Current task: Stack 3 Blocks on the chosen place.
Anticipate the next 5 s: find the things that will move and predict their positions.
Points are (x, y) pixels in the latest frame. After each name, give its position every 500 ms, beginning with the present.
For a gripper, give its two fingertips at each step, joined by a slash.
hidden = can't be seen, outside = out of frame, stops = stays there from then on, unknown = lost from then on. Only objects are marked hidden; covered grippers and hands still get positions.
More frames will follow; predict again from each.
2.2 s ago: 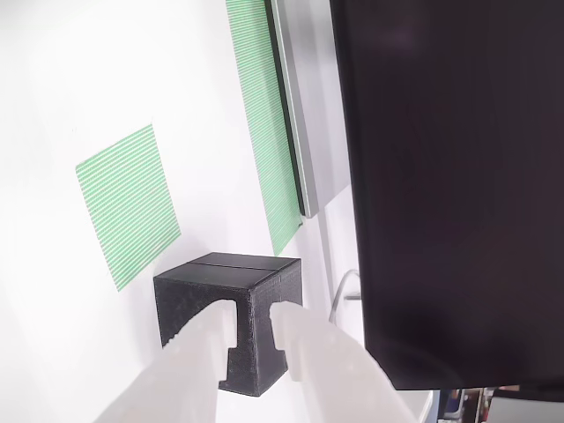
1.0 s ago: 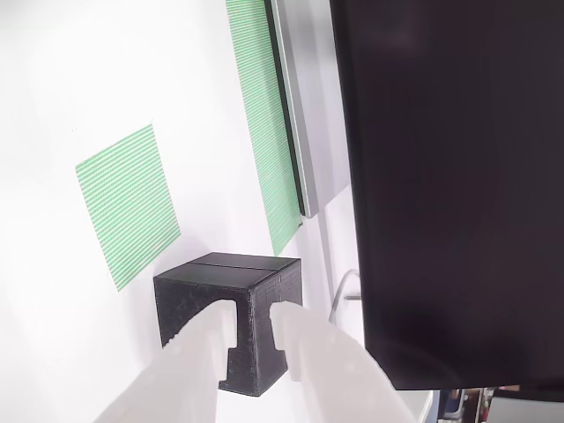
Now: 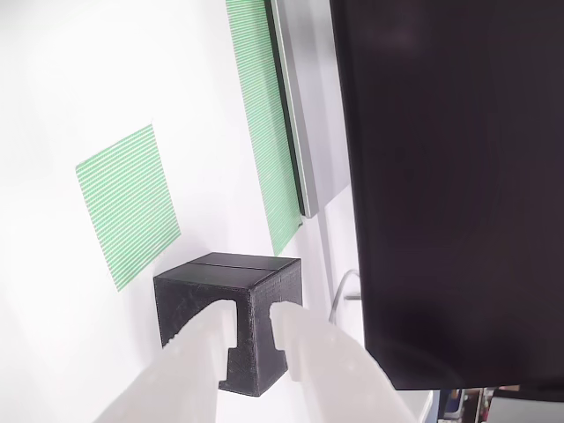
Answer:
black cube with seam: (230, 318) (255, 316) (281, 314) (301, 273) (319, 206) (329, 172) (360, 193) (359, 228) (356, 255) (353, 283) (352, 293)
white gripper: (227, 301)/(279, 303) (227, 301)/(279, 303) (227, 301)/(279, 303) (227, 301)/(279, 303) (227, 301)/(279, 303) (227, 301)/(452, 297) (227, 301)/(501, 302) (227, 301)/(514, 304) (227, 301)/(500, 302) (226, 301)/(486, 300) (226, 301)/(478, 299)

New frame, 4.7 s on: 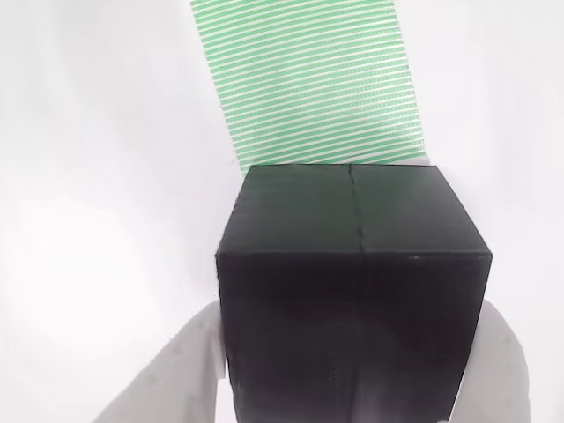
black cube with seam: (352, 293) (352, 293) (352, 293) (352, 293) (350, 289) (348, 286) (341, 255) (356, 277) (334, 326) (306, 358) (293, 391)
smooth black cube: hidden hidden hidden hidden hidden hidden hidden hidden (465, 34) (457, 66) (427, 107)
smooth black cube: hidden hidden hidden hidden hidden hidden hidden (0, 189) (0, 169) (0, 171) (0, 222)
white gripper: (226, 301)/(480, 300) (226, 301)/(477, 299) (226, 301)/(477, 299) (226, 301)/(477, 299) (226, 301)/(514, 305) (227, 301)/(540, 309) stops

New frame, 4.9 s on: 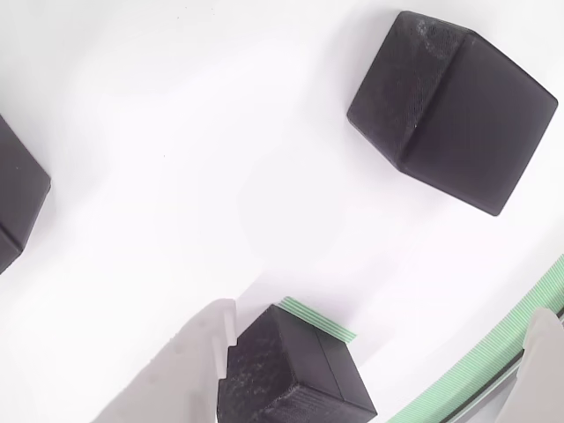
black cube with seam: (291, 388) (302, 405) (333, 421) hidden hidden (308, 421) hidden hidden (324, 206) (315, 196) (316, 178)
smooth black cube: (452, 110) (324, 93) (367, 219) (369, 278) (349, 305) (345, 295) stops
smooth black cube: (0, 197) (0, 326) (0, 392) (0, 411) (0, 418) (0, 394) (0, 357) (0, 319) hidden hidden hidden
white gripper: (227, 301)/(540, 309) (227, 301)/(540, 309) (227, 301)/(552, 312) (227, 301)/(542, 310) (225, 301)/(488, 301) (225, 300)/(474, 299) stops

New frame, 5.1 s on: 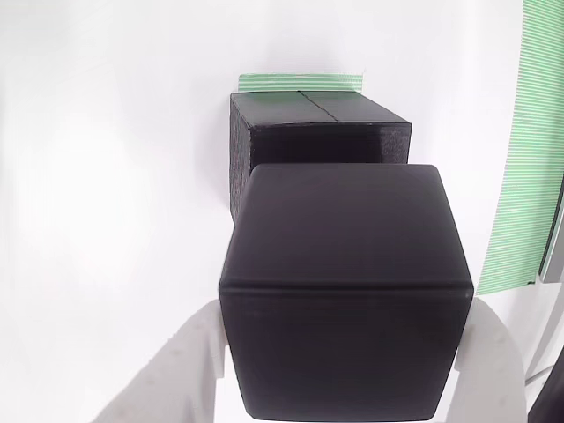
black cube with seam: (316, 174) (328, 181) (320, 183) (312, 184) (332, 195) (371, 211) (410, 226) (370, 182) (320, 180) (276, 165) (294, 190)
smooth black cube: (345, 292) (345, 295) (345, 291) (345, 286) (366, 296) (402, 316) (441, 333) (417, 271) (368, 272) (338, 242) (365, 250)
smooth black cube: hidden hidden hidden hidden hidden hidden (48, 60) (0, 120) (0, 106) hidden (4, 367)
white gripper: (225, 300)/(474, 299) (225, 301)/(477, 299) (226, 301)/(493, 301) (227, 301)/(508, 302) (227, 301)/(515, 303) stops

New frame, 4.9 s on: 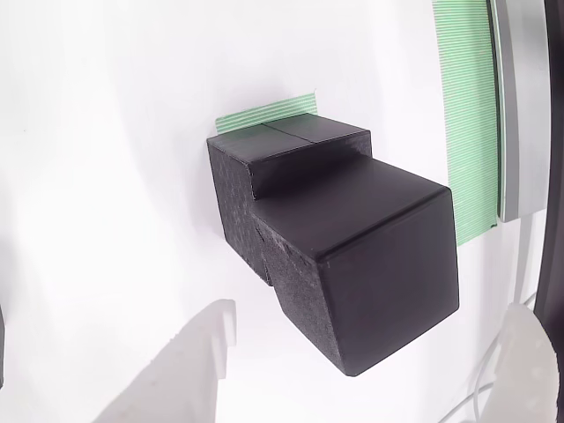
black cube with seam: (292, 196) (305, 167) (354, 159) (383, 130) (381, 73) (379, 16) hidden hidden (238, 0) hidden hidden
smooth black cube: (360, 260) (385, 208) (433, 198) (467, 163) (479, 89) (491, 15) hidden hidden hidden hidden hidden
smooth black cube: (0, 361) (18, 389) (60, 386) (108, 387) (164, 394) (220, 400) (242, 386) (255, 365) (310, 374) (332, 370) (333, 367)

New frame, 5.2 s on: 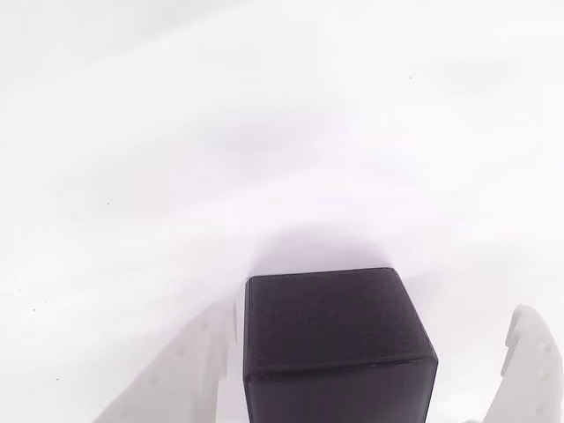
smooth black cube: (336, 370) (336, 362) (353, 355) (357, 349) (361, 369) (377, 358) (385, 355) (388, 360) (379, 364) (363, 369) (349, 374)
white gripper: (227, 301)/(522, 306) (227, 301)/(549, 312) (227, 301)/(554, 314) (227, 301)/(554, 314) (227, 301)/(560, 315) (227, 301)/(560, 315) (227, 301)/(560, 315) (227, 301)/(560, 315) (227, 301)/(526, 308) (227, 301)/(493, 302) (226, 301)/(477, 300)

